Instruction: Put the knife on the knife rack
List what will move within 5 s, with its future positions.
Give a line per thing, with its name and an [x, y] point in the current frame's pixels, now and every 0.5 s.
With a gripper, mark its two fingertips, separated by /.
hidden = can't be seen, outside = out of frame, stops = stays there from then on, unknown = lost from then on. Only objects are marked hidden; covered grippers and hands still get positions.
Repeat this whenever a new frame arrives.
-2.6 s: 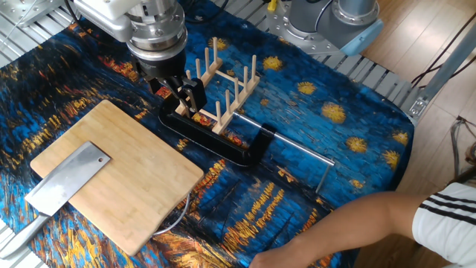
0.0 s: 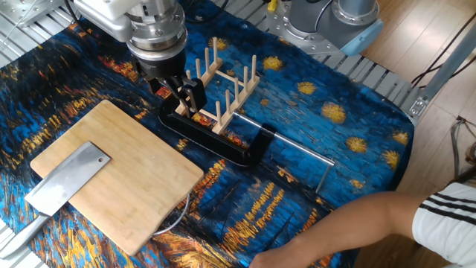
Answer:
gripper: [191, 111]/[158, 89] [175, 105]/[175, 105] [172, 115]/[172, 115] [171, 114]/[171, 113] [172, 114]/[171, 113] [171, 115]/[171, 115] [171, 116]/[170, 116] [170, 115]/[169, 114] [178, 120]/[160, 108] [161, 131]/[142, 121] [159, 133]/[139, 122]

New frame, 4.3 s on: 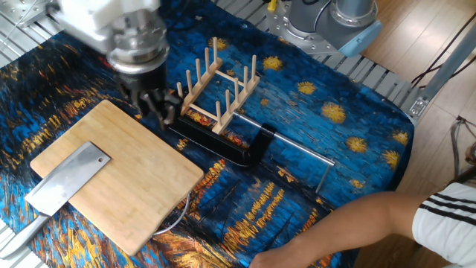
gripper: [167, 125]/[147, 113] [159, 134]/[139, 124] [158, 134]/[135, 121] [152, 135]/[128, 121] [127, 149]/[102, 138] [120, 159]/[95, 147] [119, 158]/[94, 145] [110, 163]/[85, 147] [90, 170]/[64, 156] [87, 180]/[61, 166] [97, 182]/[73, 169]

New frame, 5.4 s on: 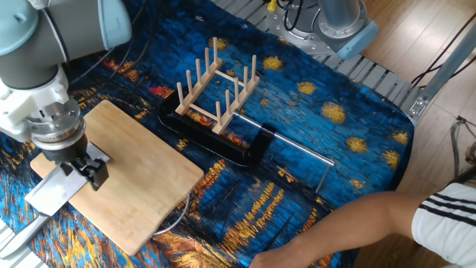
gripper: [99, 187]/[73, 174] [100, 181]/[73, 168] [105, 173]/[78, 158] [103, 172]/[78, 157] [94, 174]/[66, 157] [80, 178]/[51, 165] [78, 176]/[50, 164] [73, 177]/[45, 162] [58, 192]/[30, 179] [51, 211]/[23, 198] [49, 223]/[22, 210]

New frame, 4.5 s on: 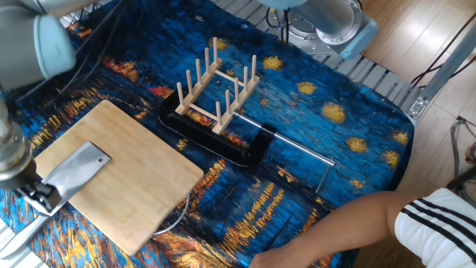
steel cleaver knife: [59, 189] [59, 189] [59, 189] [59, 189] [59, 189] [59, 190] [55, 188] [48, 183] [45, 180] [47, 178] [52, 176]
gripper: [51, 209]/[24, 196] [49, 222]/[22, 208] [48, 227]/[22, 214] [47, 229]/[21, 216] [44, 229]/[20, 216] [39, 231]/[21, 221] [36, 229]/[20, 220] [33, 226]/[20, 217] [31, 220]/[19, 212] [29, 216]/[19, 209] [32, 212]/[24, 206]

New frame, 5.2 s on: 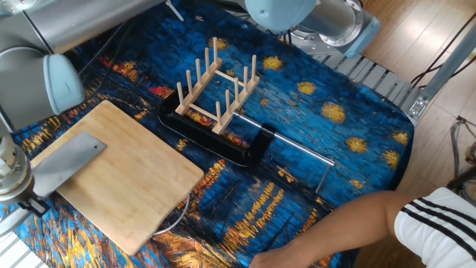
steel cleaver knife: [55, 175] [65, 175] [79, 185] [93, 195] [105, 205] [112, 211] stops
gripper: [35, 210]/[28, 204] [43, 206]/[38, 201] [55, 211]/[51, 206] [68, 224]/[66, 221] [79, 237]/[77, 233] [86, 244]/[84, 239] [90, 249]/[87, 243] [94, 259]/[83, 241] [90, 264]/[76, 245] [84, 260]/[70, 240] [82, 256]/[69, 236]

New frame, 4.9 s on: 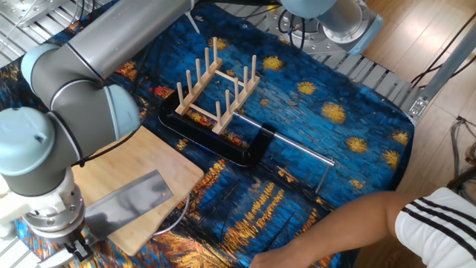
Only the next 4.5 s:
steel cleaver knife: [113, 212] [112, 210] [112, 209] [107, 208] [100, 197] [94, 188] [94, 184] [97, 179] [106, 180] [114, 180]
gripper: [83, 257]/[69, 237] [81, 254]/[67, 234] [78, 253]/[64, 233] [74, 251]/[63, 236] [71, 246]/[64, 235] [67, 234]/[62, 227] [63, 222]/[63, 222] [67, 216]/[67, 216] [70, 216]/[69, 216] [76, 213]/[76, 213]

